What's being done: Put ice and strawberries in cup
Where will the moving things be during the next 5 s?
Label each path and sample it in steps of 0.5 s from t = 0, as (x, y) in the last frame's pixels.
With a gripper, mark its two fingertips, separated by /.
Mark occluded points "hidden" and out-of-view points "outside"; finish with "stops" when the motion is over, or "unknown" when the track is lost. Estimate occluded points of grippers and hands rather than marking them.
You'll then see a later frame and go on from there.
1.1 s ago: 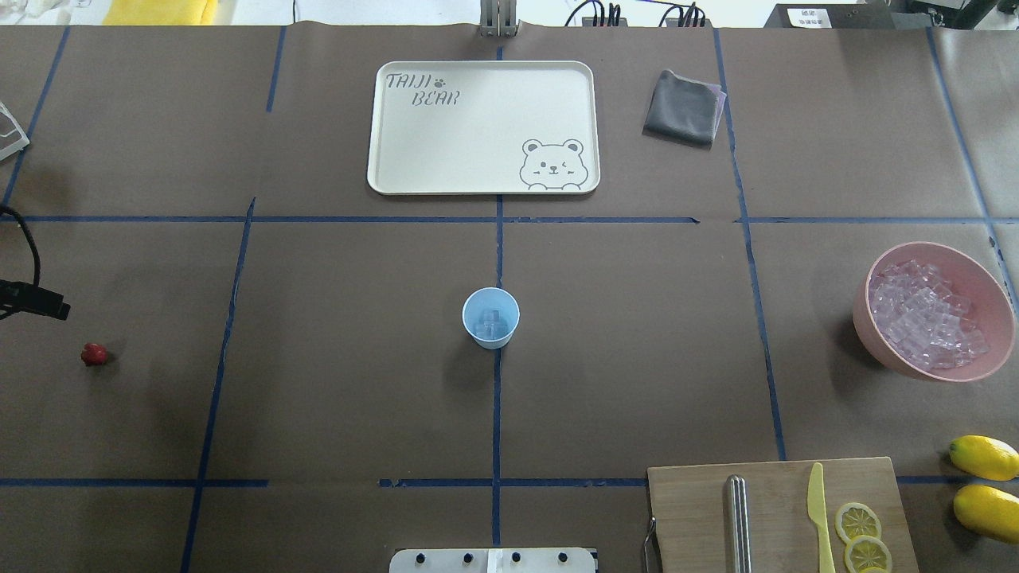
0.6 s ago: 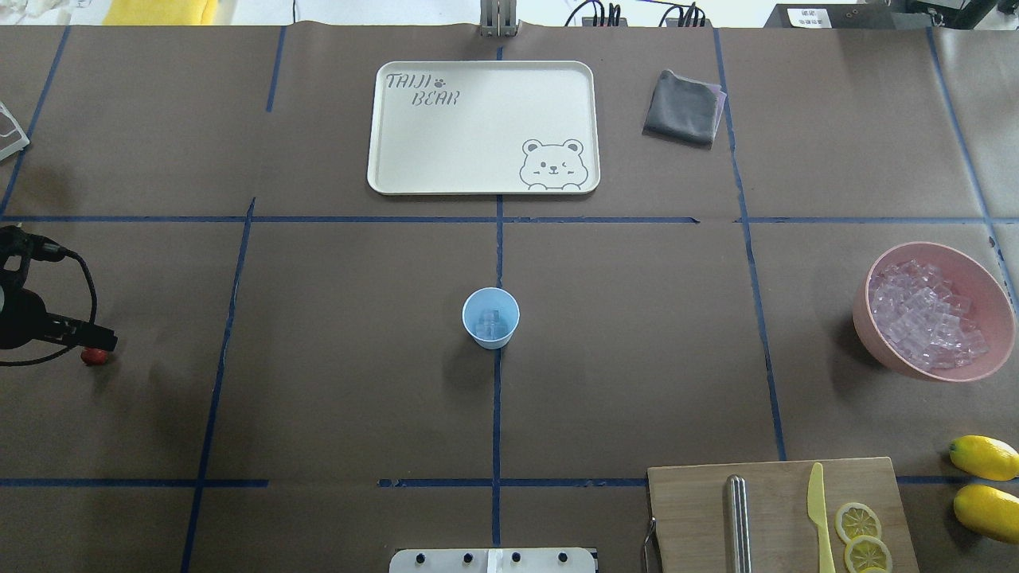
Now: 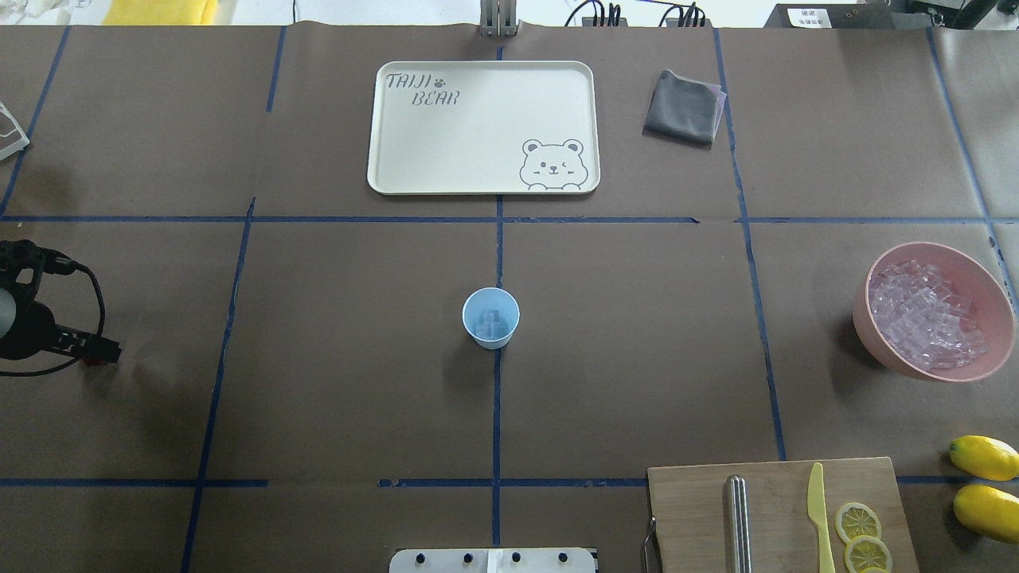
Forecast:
red strawberry: hidden hidden hidden hidden (45, 311) (167, 304) (289, 296) (401, 293) (468, 304) (481, 322) (489, 331)
robot's left gripper: (56, 344)/(112, 355) (70, 348)/(107, 356) (81, 351)/(100, 355) (46, 329)/(67, 333) (31, 297)/(58, 303) (177, 281)/(204, 284) (313, 287)/(338, 285) (414, 282)/(437, 278) (456, 302)/(478, 298) (458, 309)/(495, 302) (427, 303)/(493, 295)

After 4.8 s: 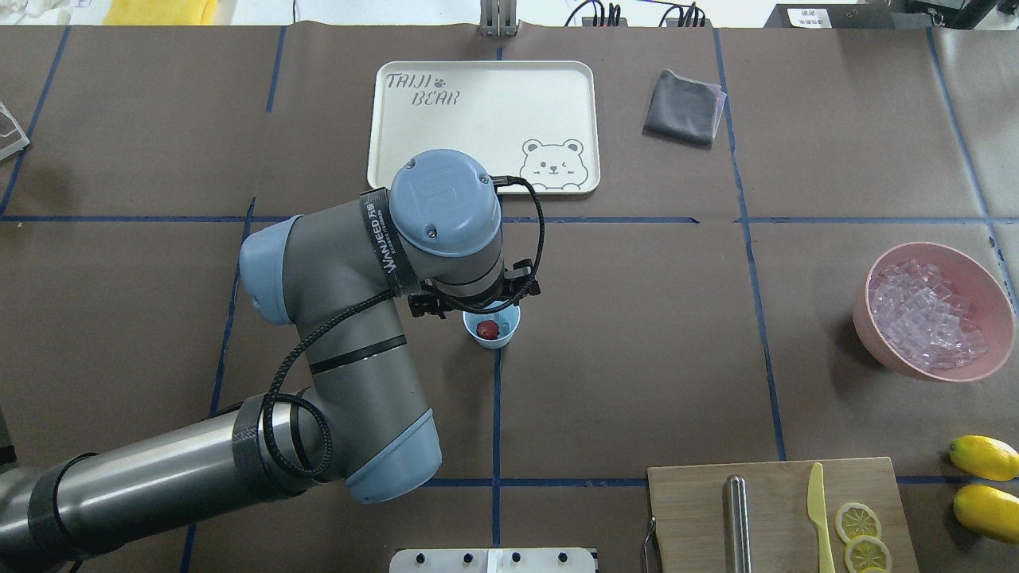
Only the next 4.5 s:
robot's left gripper: (445, 309)/(507, 299) (367, 285)/(434, 284) (188, 230)/(258, 245) outside/(51, 210) outside outside outside stops

